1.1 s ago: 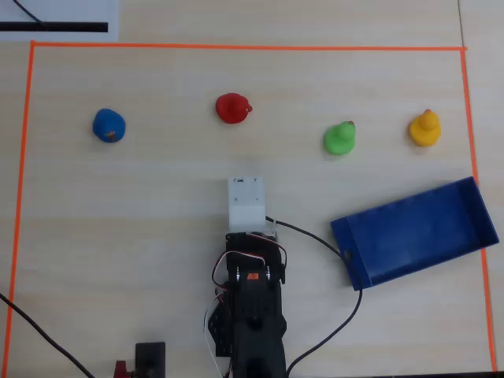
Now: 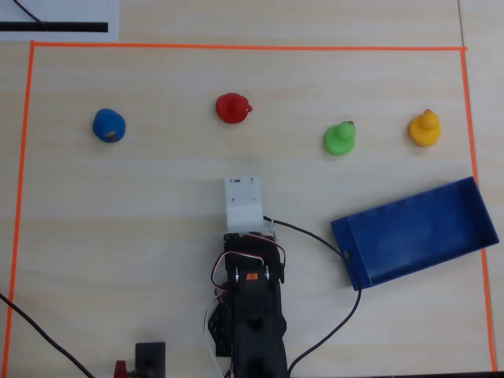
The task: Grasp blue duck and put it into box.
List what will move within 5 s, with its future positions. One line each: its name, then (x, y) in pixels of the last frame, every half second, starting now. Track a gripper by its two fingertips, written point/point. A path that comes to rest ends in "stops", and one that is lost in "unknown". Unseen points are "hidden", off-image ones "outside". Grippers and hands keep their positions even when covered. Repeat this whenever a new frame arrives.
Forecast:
gripper: (248, 236)/(237, 236) (248, 236)/(237, 236) (248, 236)/(237, 236) (249, 236)/(248, 236) (195, 172)/(186, 173) (131, 126)/(110, 133) (125, 119)/(98, 128) (118, 117)/(90, 127) (118, 119)/(104, 124) (304, 71)/(296, 68) (439, 246)/(435, 240)

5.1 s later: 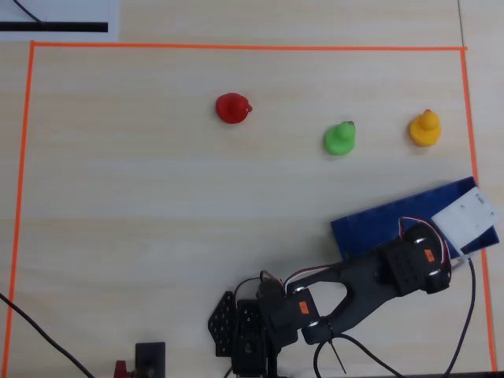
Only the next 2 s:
gripper: (425, 249)/(421, 244) (426, 239)/(415, 226) (396, 186)/(372, 162) (240, 210)/(240, 210) (244, 235)/(243, 235)

